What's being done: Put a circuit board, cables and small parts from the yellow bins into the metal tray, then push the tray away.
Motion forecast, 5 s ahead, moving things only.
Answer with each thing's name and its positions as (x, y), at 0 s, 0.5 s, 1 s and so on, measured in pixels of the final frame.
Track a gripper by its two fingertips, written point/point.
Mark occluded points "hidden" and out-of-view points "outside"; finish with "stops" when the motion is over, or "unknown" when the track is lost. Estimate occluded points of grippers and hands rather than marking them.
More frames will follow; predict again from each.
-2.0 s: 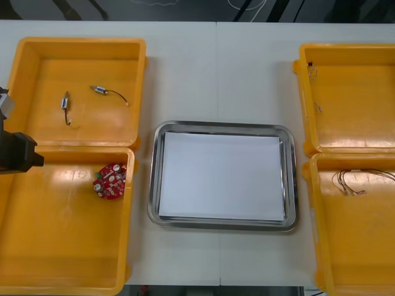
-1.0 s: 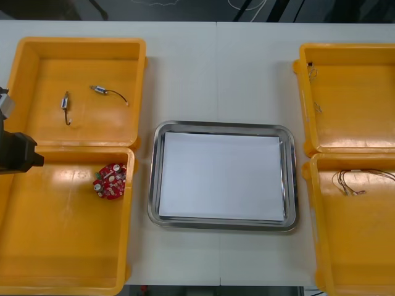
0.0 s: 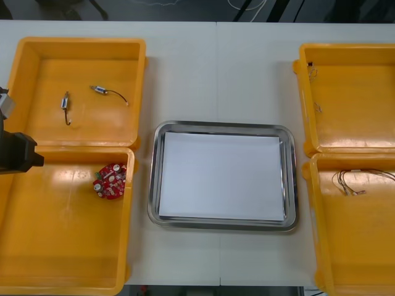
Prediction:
robot's left gripper: (40, 163)/(17, 166) (40, 163)/(17, 166) (40, 163)/(17, 166) (40, 163)/(17, 166) (40, 163)/(17, 166) (43, 164)/(19, 167) (59, 170)/(36, 171) (69, 176)/(47, 176) (87, 181)/(65, 182) (96, 180)/(76, 182) (102, 183)/(82, 184)
robot's right gripper: outside outside outside outside outside outside (374, 185)/outside (360, 187)/(380, 189) (349, 191)/(369, 193) (342, 195)/(361, 197) (338, 195)/(357, 197)

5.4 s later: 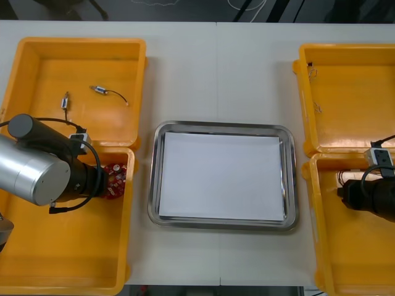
red circuit board: (112, 181) (111, 182) (111, 183) (110, 184) (84, 191) (62, 198) (61, 206) (63, 210) stops
multicoloured cable bundle: (365, 180) (369, 181) (373, 183) (377, 184) (383, 194) (388, 205) (388, 215) (387, 221) (375, 222) stops
robot's left gripper: (103, 186)/(83, 188) (103, 187)/(83, 189) (101, 189)/(95, 189) (101, 193)/(94, 193) (73, 192)/(66, 192) (47, 209)/(40, 209) (48, 212)/(41, 213) (50, 218)/(44, 219) (58, 219)/(36, 221) (48, 223)/(25, 227) (38, 198)/(14, 204)
robot's right gripper: (339, 192)/(358, 194) (343, 188)/(353, 189) (348, 195)/(352, 195) (360, 196)/(364, 196) (378, 203)/(382, 203) (388, 230)/(393, 231) (392, 252)/outside (390, 259)/(394, 259) (379, 256)/outside (388, 240)/outside (384, 207)/outside

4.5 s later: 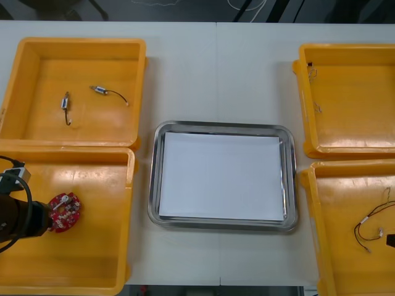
red circuit board: (61, 212) (61, 212) (61, 212) (61, 212) (61, 212) (61, 212) (61, 212) (61, 212) (59, 212) (51, 204) (52, 191)
robot's left gripper: (48, 223)/(25, 227) (38, 198)/(14, 204) (36, 183)/(15, 196) (40, 184)/(23, 199) (43, 193)/(25, 207) (51, 198)/(33, 211) (51, 201)/(33, 214) (53, 201)/(36, 213) (49, 207)/(46, 209) (41, 212)/(38, 214) (35, 187)/(32, 190)
robot's right gripper: (388, 240)/outside (384, 207)/outside (385, 201)/outside (370, 205)/(389, 220) (357, 202)/(372, 217) (354, 210)/(370, 225) (352, 214)/(367, 227) (352, 213)/(367, 226) (351, 213)/(366, 226) (359, 223)/(359, 223) (373, 225)/(373, 225)

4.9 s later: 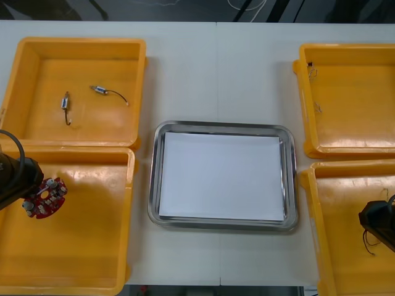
red circuit board: (45, 197) (79, 163) (120, 160) (152, 178) (183, 194) (189, 192) (189, 196) stops
multicoloured cable bundle: (380, 224) hidden hidden hidden (359, 154) (323, 160) (314, 164) (314, 164) (298, 171) (281, 179) (265, 185)
robot's left gripper: (33, 192)/(29, 195) (72, 154)/(68, 156) (116, 147)/(112, 147) (152, 163)/(149, 162) (176, 178)/(172, 177) (183, 176)/(180, 176) (184, 181)/(181, 181) (183, 181)/(178, 181) (190, 181)/(170, 180) (179, 177)/(158, 178) (154, 148)/(132, 151)
robot's right gripper: (367, 227)/(367, 227) outside outside outside (366, 171)/(366, 170) (331, 174)/(332, 174) (325, 176)/(325, 176) (324, 176)/(325, 176) (323, 176)/(324, 176) (312, 185)/(313, 184) (277, 197)/(277, 196)

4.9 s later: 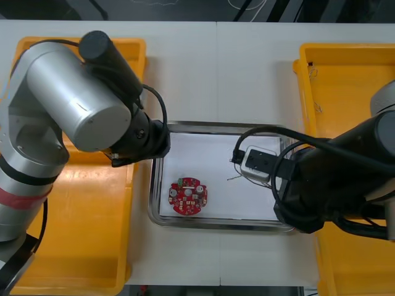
multicoloured cable bundle: (268, 184) (256, 190) (250, 191) (248, 190) (246, 189) (245, 188) stops
small solenoid with wire: hidden (65, 107) (65, 107) (65, 107) (65, 107) (65, 107) (65, 107) (66, 107) (66, 107) (69, 106) (76, 101)
robot's left gripper: (162, 152)/(140, 155) (125, 127)/(103, 130) (99, 114)/(78, 116) (86, 107)/(66, 111) (83, 103)/(64, 106) (79, 101)/(61, 104) (79, 102)/(60, 104) (80, 104)/(62, 106) (77, 108)/(66, 109) (74, 108)/(69, 108) (75, 99)/(69, 99)
robot's right gripper: (282, 194)/(283, 194) (266, 198)/(266, 197) (256, 197)/(256, 197) (243, 195)/(243, 195) (254, 192)/(254, 191) (255, 195)/(255, 192) (252, 205)/(251, 184) (258, 190)/(258, 168) (288, 156)/(292, 133) (319, 118)/(331, 99) (363, 91)/(383, 77)

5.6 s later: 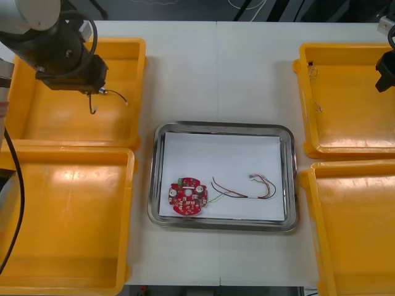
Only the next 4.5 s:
small solenoid with wire: (90, 94) (139, 107) (170, 135) (184, 154) stops
robot's left gripper: (96, 93)/(88, 93) (144, 105)/(137, 106) (178, 138)/(171, 139) (187, 150)/(181, 151) (194, 151)/(176, 153) (193, 151)/(173, 153) (181, 123)/(160, 130) (142, 97)/(123, 108) (115, 86)/(100, 99) (104, 73)/(93, 87)
robot's right gripper: (379, 90)/outside (364, 84)/(386, 79) (338, 85)/(354, 75) (328, 103)/(338, 89) (325, 110)/(335, 96) (319, 114)/(329, 101) (319, 116)/(330, 104) (318, 115)/(329, 103) (318, 119)/(329, 106) (316, 118)/(327, 106)

